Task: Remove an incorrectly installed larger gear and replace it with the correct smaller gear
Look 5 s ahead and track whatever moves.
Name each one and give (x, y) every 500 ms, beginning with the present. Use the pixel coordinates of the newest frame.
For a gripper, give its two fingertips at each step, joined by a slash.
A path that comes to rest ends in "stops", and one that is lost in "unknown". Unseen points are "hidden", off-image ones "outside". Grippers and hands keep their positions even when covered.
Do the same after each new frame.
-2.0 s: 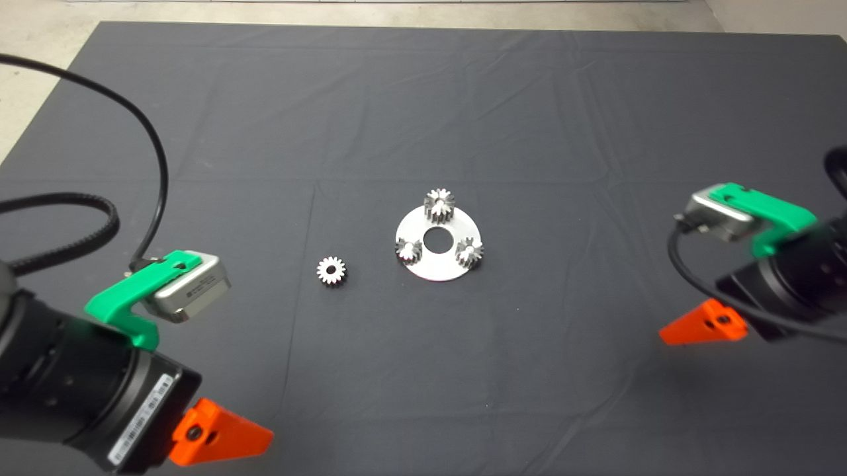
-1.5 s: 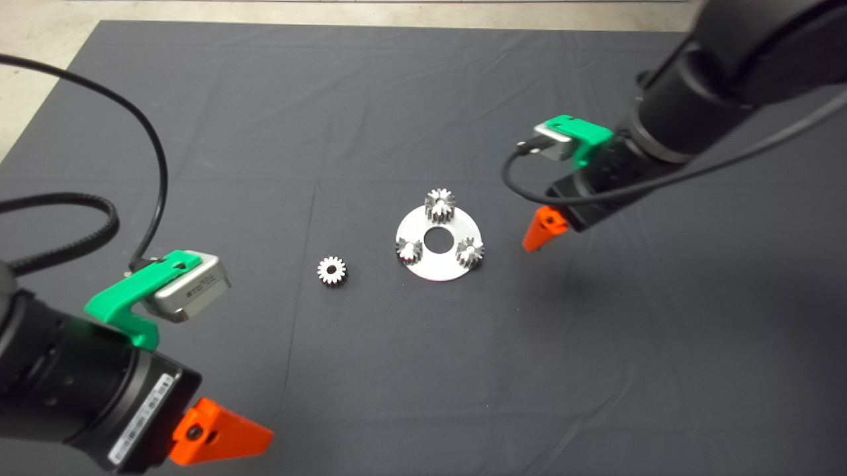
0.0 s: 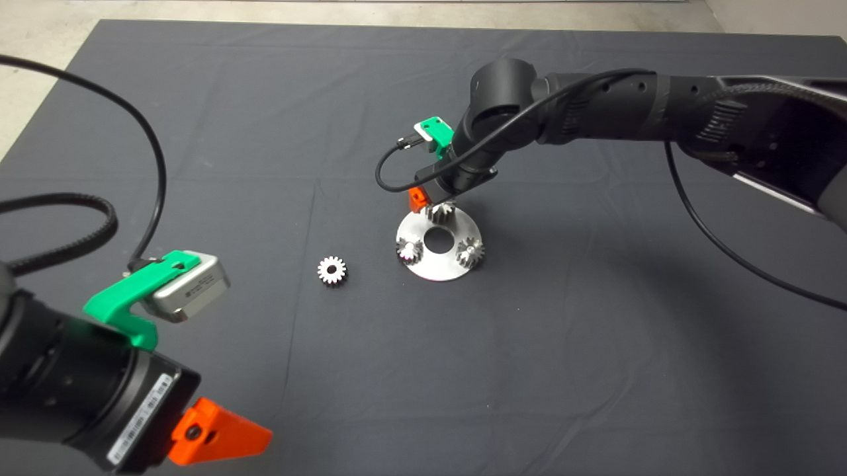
larger metal gear: (439, 205) (439, 205) (439, 205) (439, 205) (439, 205) (439, 205) (439, 205) (439, 205) (439, 205) (466, 200) (496, 195)
robot's right gripper: (418, 207)/(464, 185) (418, 214)/(464, 193) (422, 211)/(465, 193) (415, 211)/(453, 197) (421, 211)/(454, 198) (429, 213)/(456, 199) (430, 212)/(452, 200) (428, 214)/(450, 202) (430, 213)/(451, 201) (433, 179)/(455, 166) (473, 193)/(495, 179)

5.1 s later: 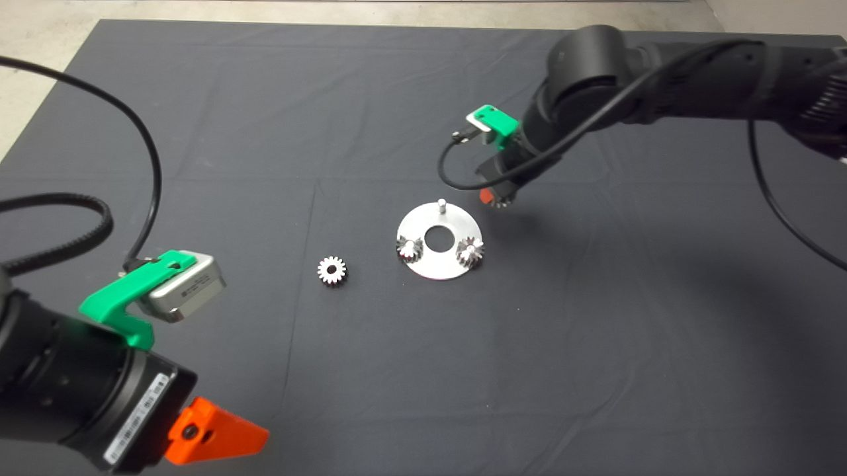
larger metal gear: (500, 194) (534, 234) (539, 239) stops
robot's left gripper: (184, 398)/(256, 434) (194, 398)/(267, 440) (191, 398)/(264, 439) (191, 398)/(264, 439) (191, 398)/(264, 439) (198, 380)/(274, 410) (209, 323)/(291, 341) (298, 329)/(370, 346) (342, 281)/(408, 290) (330, 271)/(394, 280) (316, 276)/(378, 285)
robot's right gripper: (483, 195)/(505, 181) (523, 237)/(545, 224) (529, 238)/(551, 226) (531, 238)/(554, 226) (535, 239)/(561, 225) (591, 230)/(626, 211) (701, 335)/(745, 299) (711, 349)/(765, 309) (711, 345)/(770, 300) stops

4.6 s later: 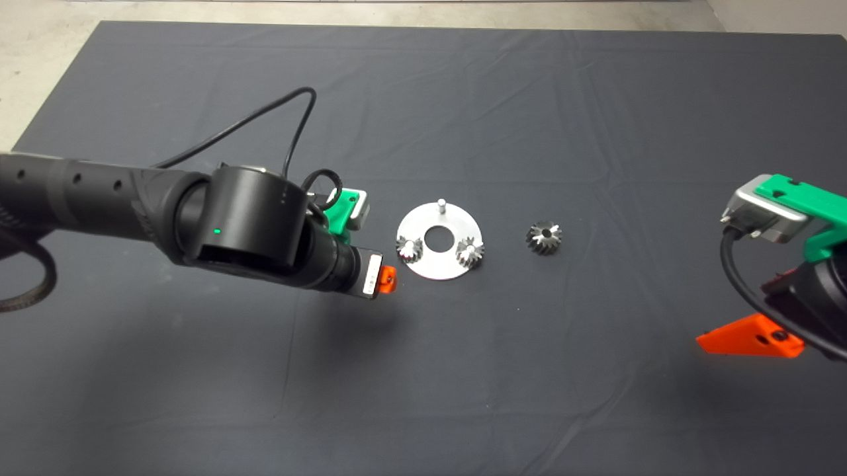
robot's left gripper: (327, 272)/(391, 282) (315, 276)/(377, 284) (308, 271)/(368, 281) (307, 273)/(365, 283) (305, 269)/(362, 277) (308, 270)/(358, 277) (311, 277)/(357, 284) (318, 277)/(364, 283) (320, 274)/(359, 279) (320, 273)/(354, 277) (321, 273)/(349, 276)

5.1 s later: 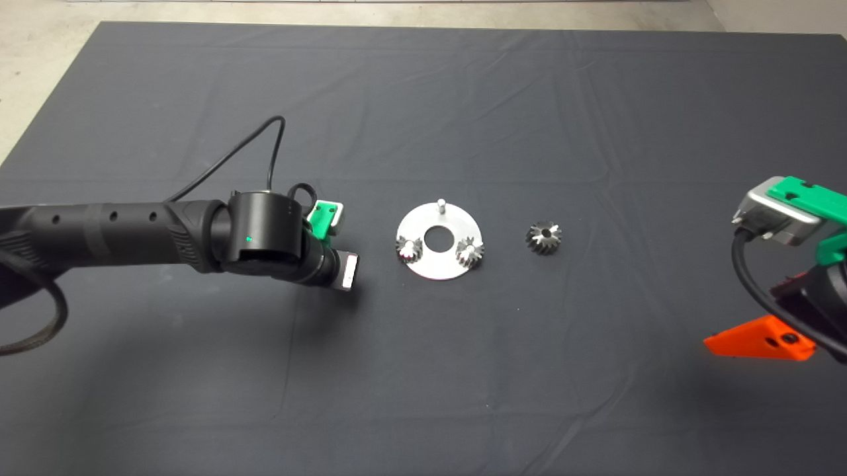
smaller metal gear: hidden hidden hidden hidden (385, 213) (456, 199) (447, 188) (444, 192) (444, 199) stops
robot's left gripper: (321, 273)/(349, 276) (326, 273)/(348, 276) (333, 273)/(353, 276) (336, 250)/(355, 253) (377, 209)/(397, 211) (452, 197)/(472, 199) (440, 187)/(459, 189) (439, 197)/(458, 199) (439, 203)/(458, 205) stops

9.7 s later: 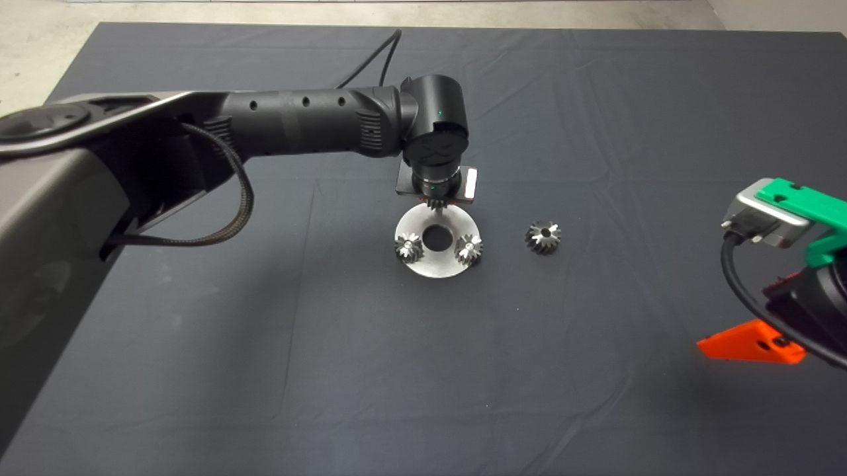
smaller metal gear: (437, 198) (434, 188) (431, 179) (430, 177) (431, 181) (431, 185) (432, 194) (434, 200) stops
robot's left gripper: (429, 198)/(447, 199) (430, 198)/(448, 200) (425, 172)/(444, 174) (425, 175)/(444, 177) (426, 180)/(444, 182) (427, 187)/(446, 189) (428, 192)/(446, 194) (430, 199)/(449, 201) (435, 199)/(453, 201) stops

